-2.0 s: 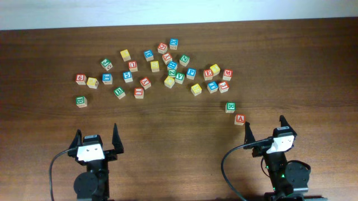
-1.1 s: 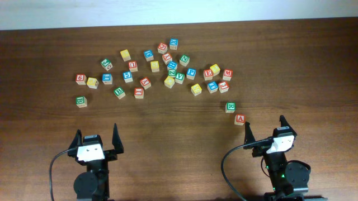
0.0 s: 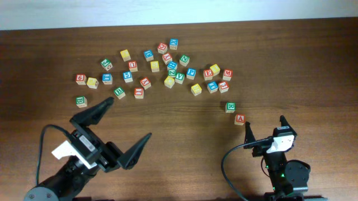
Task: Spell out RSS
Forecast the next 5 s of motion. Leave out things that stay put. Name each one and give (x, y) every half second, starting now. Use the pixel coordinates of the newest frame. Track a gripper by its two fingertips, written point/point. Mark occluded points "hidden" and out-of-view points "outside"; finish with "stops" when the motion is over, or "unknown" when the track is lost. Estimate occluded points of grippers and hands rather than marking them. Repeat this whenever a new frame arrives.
green R block: (230, 107) (230, 107) (230, 107) (230, 107) (230, 107) (230, 107) (230, 107) (229, 107) (210, 109) (170, 116) (151, 125)
robot's left gripper: (113, 97)/(145, 128) (103, 75)/(132, 76) (68, 105)/(96, 93) stops
robot's right gripper: (248, 123)/(277, 118) (248, 123)/(276, 118) (248, 123)/(276, 118) (248, 123)/(276, 118) (232, 136)/(248, 119) (232, 86)/(254, 94) (216, 97)/(228, 113) (224, 101)/(230, 115) (224, 103)/(229, 108) (152, 120)/(159, 120) (146, 126)/(154, 124)

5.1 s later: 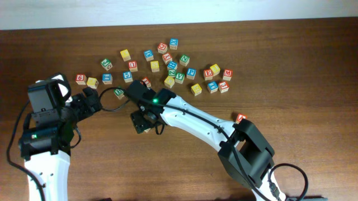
green R block: (147, 127) hidden hidden hidden (158, 123) stops
yellow S block: (196, 89) (196, 89) (196, 89) (196, 89) (196, 89) (196, 89) (197, 90) (199, 93) (178, 119) (176, 119) (180, 109)
robot's right gripper: (139, 126)/(154, 120) (143, 129)/(150, 124) (153, 125)/(159, 125) (149, 126)/(166, 124) (257, 57)/(284, 72) (188, 75)/(205, 92) (190, 82)/(201, 95) (194, 90)/(200, 95) (179, 119)/(186, 119) (174, 127)/(180, 127) (174, 113)/(185, 113)

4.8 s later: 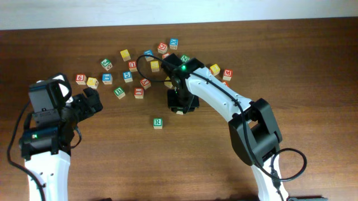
yellow S block: (180, 109) hidden hidden (192, 137) (196, 137) (172, 132) (166, 131) (167, 130) (168, 129) hidden hidden
robot's right gripper: (175, 111)/(183, 111) (177, 114)/(183, 114) (181, 124)/(203, 126) (186, 143)/(206, 136) (192, 140)/(201, 138) (176, 117)/(179, 118) (177, 127)/(177, 127) (167, 134)/(167, 134) (186, 139)/(187, 139) (161, 141)/(161, 141) (170, 127)/(170, 127)

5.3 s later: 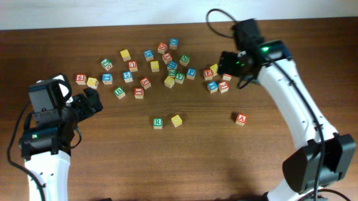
robot's left gripper: (66, 108)/(95, 94) (66, 108)/(95, 94) (66, 108)/(95, 94) (66, 108)/(95, 94) (66, 108)/(95, 94) (86, 100)/(110, 89) (129, 47)/(152, 42) (147, 63)/(161, 62) (153, 65)/(159, 64) (148, 65)/(162, 64) (149, 65)/(157, 64)
robot's right gripper: (220, 69)/(248, 76) (211, 57)/(226, 54) (213, 67)/(226, 65) (235, 76)/(262, 80) (210, 67)/(236, 67) (279, 64)/(306, 77) stops

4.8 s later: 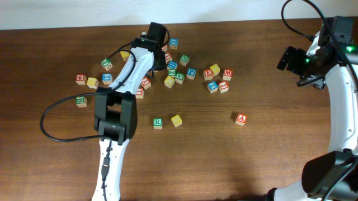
yellow S block: (155, 66) hidden (167, 73) (197, 118) hidden (194, 117) stops
robot's left gripper: (148, 65)/(158, 65) (150, 67)/(157, 66) (172, 69)/(177, 68) (196, 117)/(201, 117) (191, 120)/(199, 120) (188, 90)/(204, 90) (105, 66)/(125, 59) (100, 107)/(121, 100) (120, 131)/(139, 123) (77, 149)/(94, 127) (83, 146)/(100, 126)
robot's right gripper: (279, 64)/(306, 78) (279, 64)/(306, 78) (279, 64)/(306, 77) (279, 64)/(306, 77) (279, 64)/(306, 77) (279, 64)/(306, 77) (279, 64)/(306, 77) (279, 64)/(306, 77) (267, 70)/(291, 84) (163, 125)/(176, 120) (171, 121)/(179, 118)

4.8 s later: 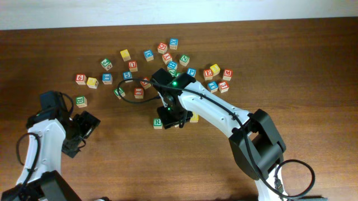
green R block: (158, 123) (158, 123) (158, 124) (161, 125) (164, 126) (168, 125) (171, 122) (172, 122) stops
robot's left gripper: (79, 149)/(96, 126) (117, 122)/(119, 121) (147, 122)/(147, 122) (159, 124)/(159, 124) (157, 130)/(157, 130) (163, 128)/(163, 128) (165, 124)/(165, 124) (166, 123)/(166, 123) stops
robot's right gripper: (165, 127)/(177, 123) (198, 102)/(201, 101) (214, 116)/(214, 116) (199, 120)/(199, 120) (199, 120)/(199, 120) (198, 120)/(199, 120) (196, 119)/(196, 119) (197, 117)/(197, 117) (191, 114)/(191, 113) (205, 113)/(206, 113) (196, 122)/(196, 122)

